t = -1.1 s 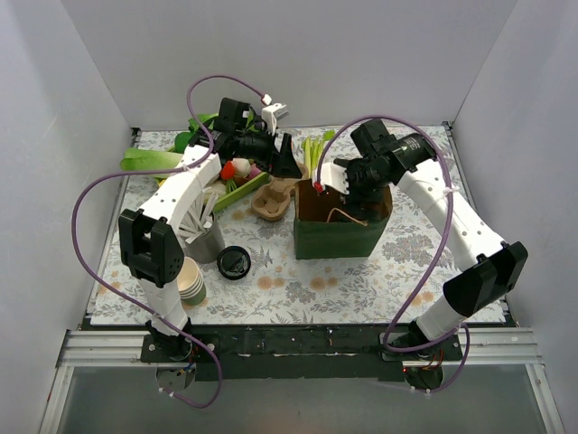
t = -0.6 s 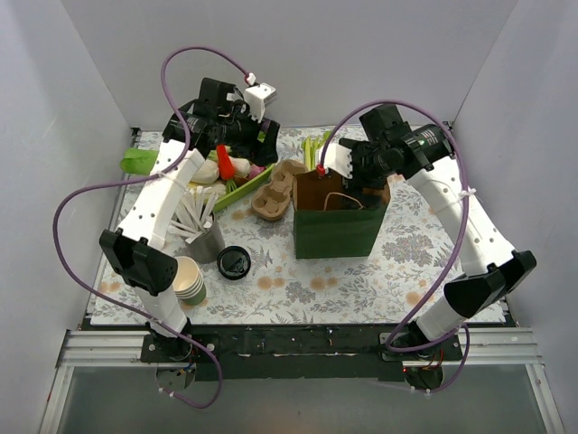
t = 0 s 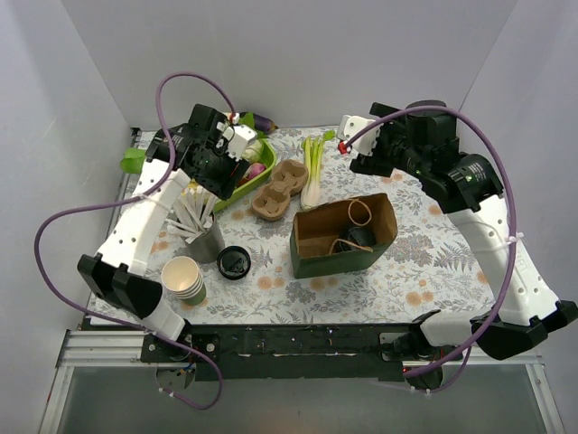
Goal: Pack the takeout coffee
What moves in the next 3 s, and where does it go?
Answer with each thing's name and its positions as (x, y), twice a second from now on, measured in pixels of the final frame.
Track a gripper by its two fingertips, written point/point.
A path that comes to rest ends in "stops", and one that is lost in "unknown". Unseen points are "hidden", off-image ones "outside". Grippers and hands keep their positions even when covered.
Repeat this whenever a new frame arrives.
green paper bag: (343, 237) (338, 229) stops
coffee cup with black lid: (357, 241) (350, 231) stops
white wrapped straw: (204, 218) (204, 218) (204, 218) (206, 213) hidden (255, 112) (299, 148)
robot's left gripper: (214, 184)/(230, 196) (219, 189)/(229, 198) (216, 194)/(222, 199) (221, 192)/(222, 193) (221, 144)/(222, 145) (247, 102)/(248, 103) (283, 128)/(284, 130)
robot's right gripper: (368, 151)/(382, 116) (364, 146)/(379, 113) (362, 145)/(377, 112) (359, 146)/(374, 113) (354, 143)/(368, 111) (364, 108)/(386, 79) (392, 102)/(419, 82)

